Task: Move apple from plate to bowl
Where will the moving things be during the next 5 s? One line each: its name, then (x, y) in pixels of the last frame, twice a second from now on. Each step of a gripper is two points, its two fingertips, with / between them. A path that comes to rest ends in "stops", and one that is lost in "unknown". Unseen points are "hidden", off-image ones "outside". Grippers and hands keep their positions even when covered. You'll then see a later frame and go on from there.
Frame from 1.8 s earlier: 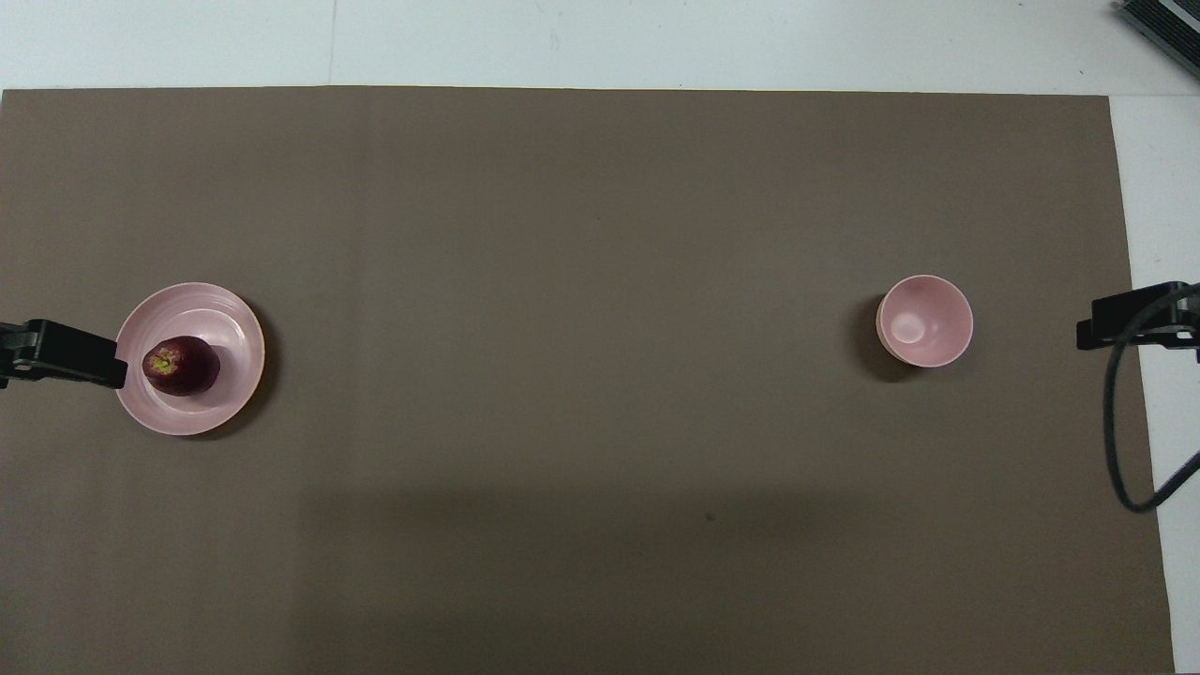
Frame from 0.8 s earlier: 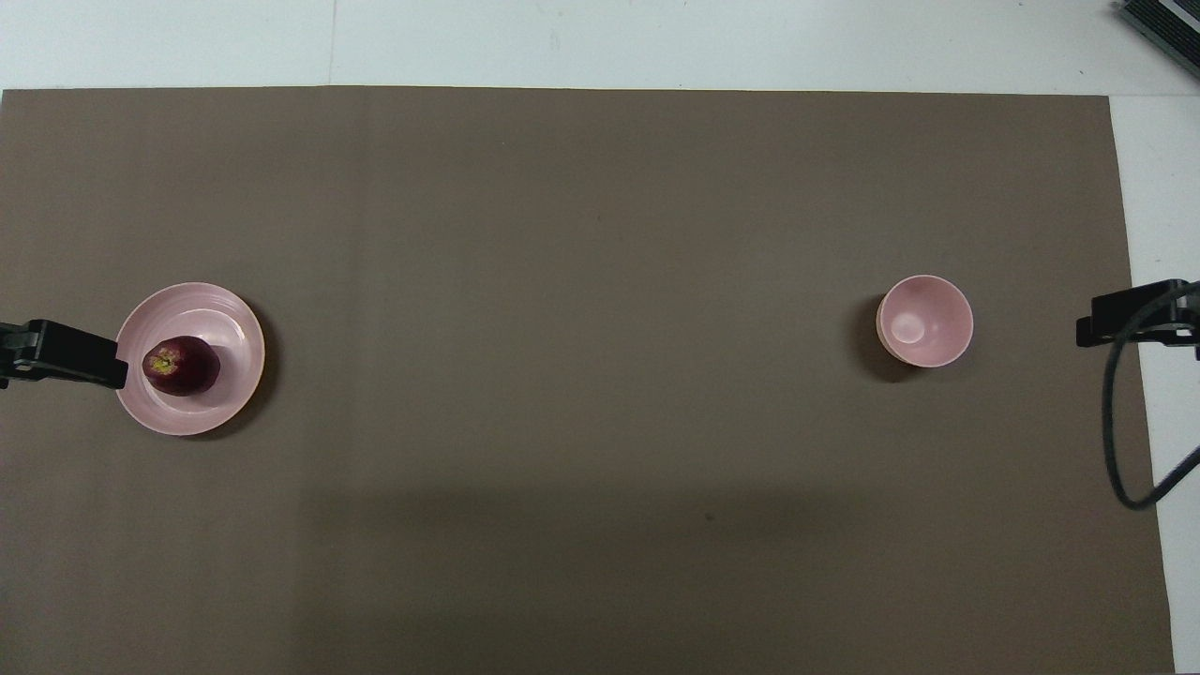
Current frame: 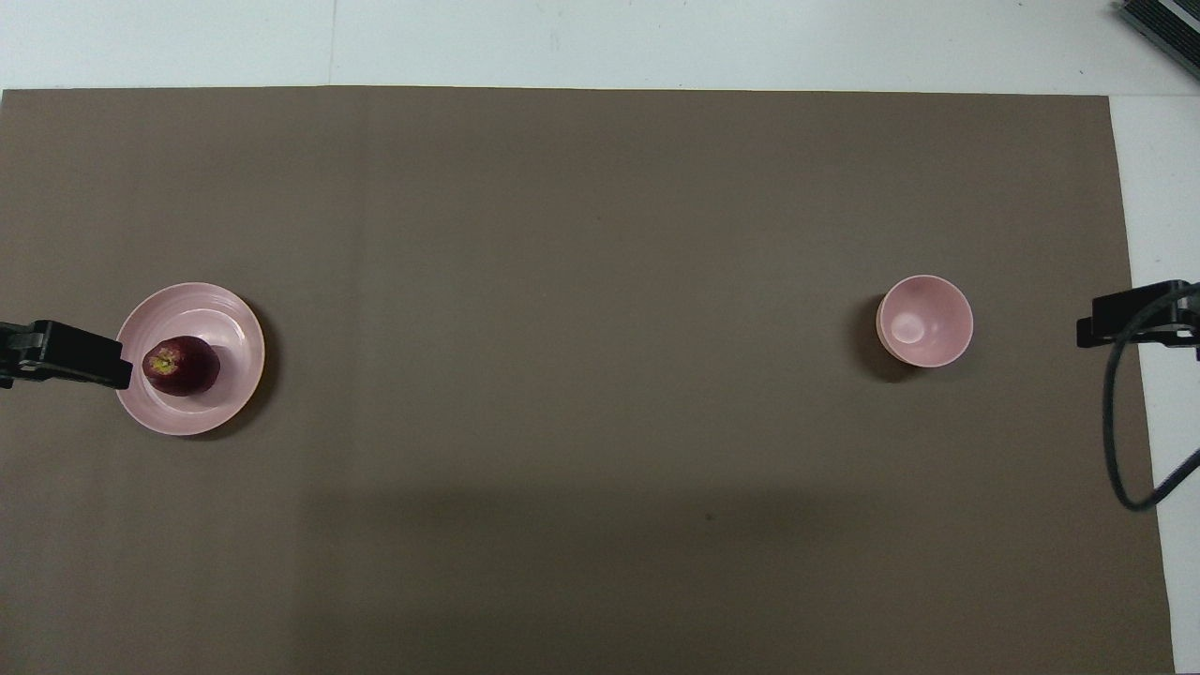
dark red apple: (180, 366) (180, 366) (180, 366) (180, 366) (180, 366) (180, 366) (180, 366) (180, 366) (166, 375) (162, 379) (241, 378)
robot's left gripper: (118, 375)/(8, 375) (116, 381)/(6, 381) (111, 376)/(11, 370) (112, 364)/(30, 347) (146, 372)/(73, 353) (189, 372)/(123, 355) (206, 371)/(143, 354) (212, 373)/(150, 356) (209, 389)/(158, 378) (176, 387)/(120, 376) (254, 377)/(196, 366)
robot's right gripper: outside/(1091, 331) outside/(1091, 332) outside/(1091, 332) outside/(1091, 333) outside/(1090, 335) outside/(1090, 338) outside/(1092, 350) (1198, 360)/(1087, 345) outside/(1090, 349) (1195, 380)/(1084, 370) (1121, 431)/(1038, 437)

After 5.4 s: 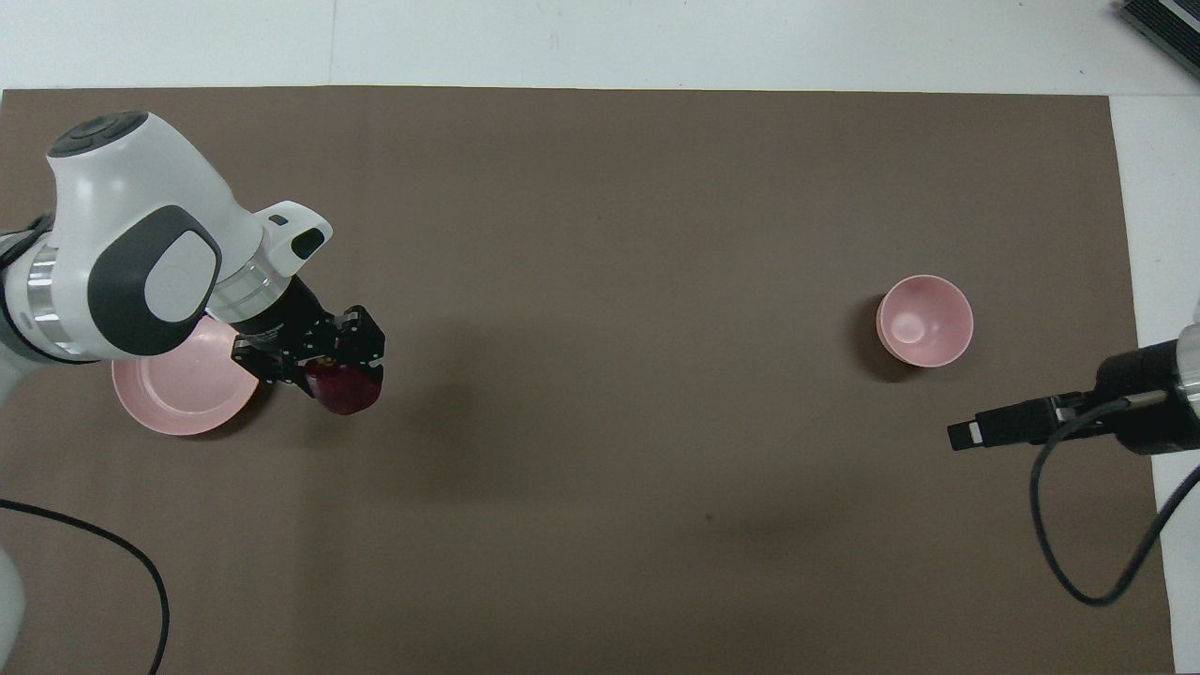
dark red apple: (343, 381) (453, 367) (517, 363) (656, 388) (732, 420) (793, 435) (823, 458) (835, 460) (839, 461) (844, 462) (854, 461)
robot's left gripper: (377, 374)/(320, 389) (484, 346)/(439, 389) (602, 327)/(566, 390) (733, 382)/(694, 449) (766, 364)/(752, 438) (806, 400)/(794, 476) (842, 422)/(833, 501) (850, 423)/(843, 503) (851, 422)/(845, 502) (851, 420)/(846, 501) (817, 384)/(812, 480)
robot's right gripper: (1019, 430)/(955, 436) (931, 425)/(885, 424) (843, 432)/(813, 419) (805, 440)/(776, 426) (806, 462)/(786, 443) (818, 460)/(805, 436) (817, 459)/(805, 434) (824, 464)/(813, 438) (825, 470)/(815, 445) (827, 471)/(814, 445) (886, 459)/(860, 437)

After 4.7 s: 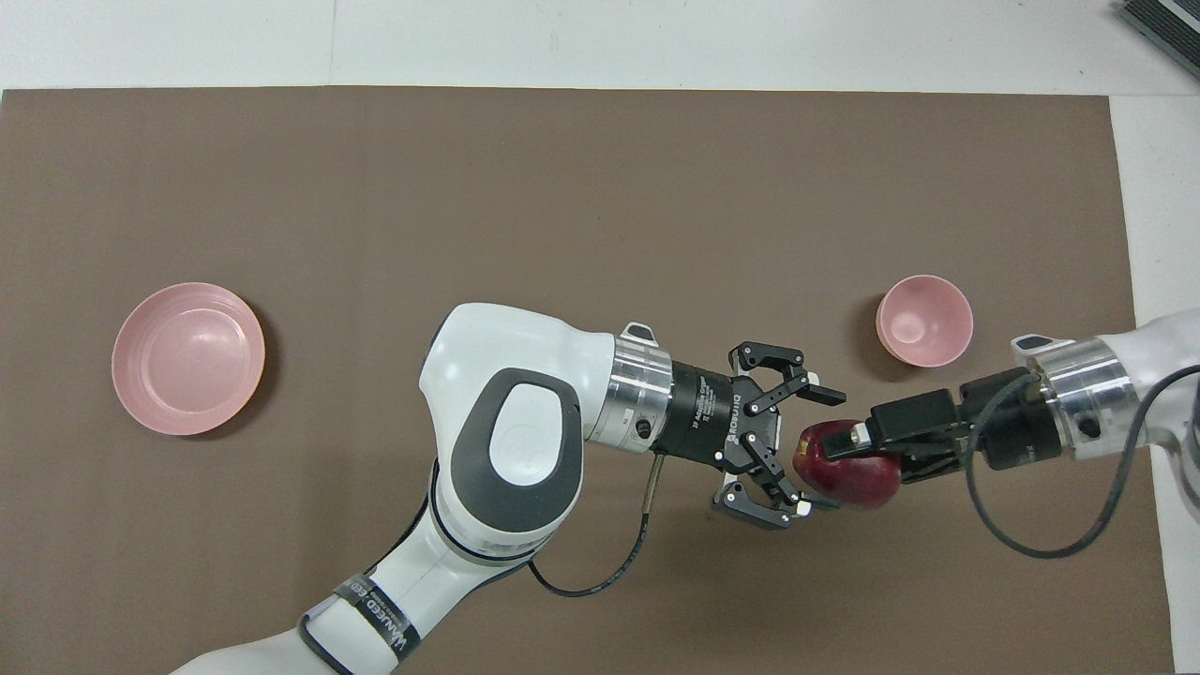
dark red apple: (848, 463) (860, 458) (918, 389) (936, 330) (935, 317) (934, 319) (934, 323) (934, 324) (924, 319) stops
robot's left gripper: (840, 400)/(835, 498) (792, 380)/(783, 472) (699, 368)/(674, 449) (580, 370)/(543, 438) (479, 375)/(427, 434) (365, 411)/(287, 445) (280, 423)/(196, 448) (238, 446)/(143, 476) (237, 423)/(144, 454) (223, 418)/(131, 451) (235, 384)/(146, 409)
robot's right gripper: (844, 473)/(825, 447) (921, 431)/(883, 415) (964, 375)/(902, 379) (976, 301)/(913, 335) (965, 289)/(908, 330) (965, 295)/(909, 334) (969, 301)/(915, 338) (969, 302)/(914, 339) (971, 300)/(912, 340) (973, 297)/(913, 337) (992, 294)/(917, 319)

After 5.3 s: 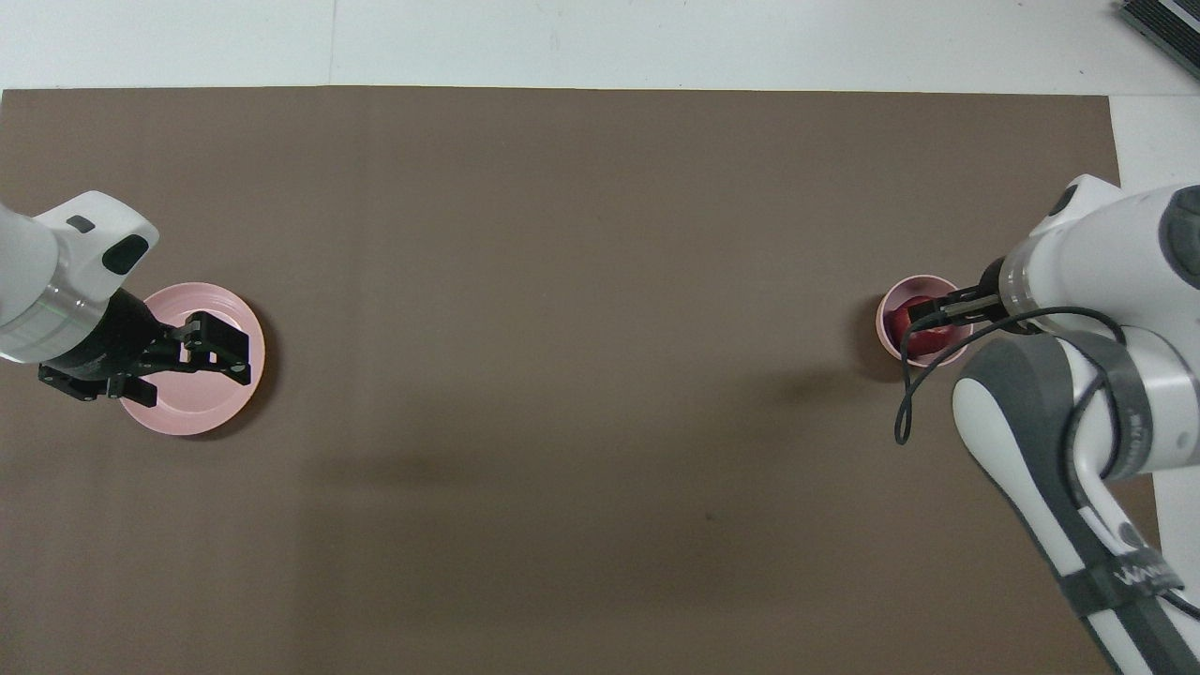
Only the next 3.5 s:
robot's left gripper: (242, 361)/(155, 380) (184, 312)/(96, 321) (138, 297)/(36, 297) (102, 326)/outside (94, 327)/outside (94, 328)/outside (100, 329)/outside (105, 332)/outside
robot's right gripper: (1040, 304)/(950, 316) (1179, 321)/(1067, 321) outside/(1113, 347) outside/(1110, 351) outside/(1130, 354) outside/(1104, 360) outside/(1113, 358) outside/(1122, 358)

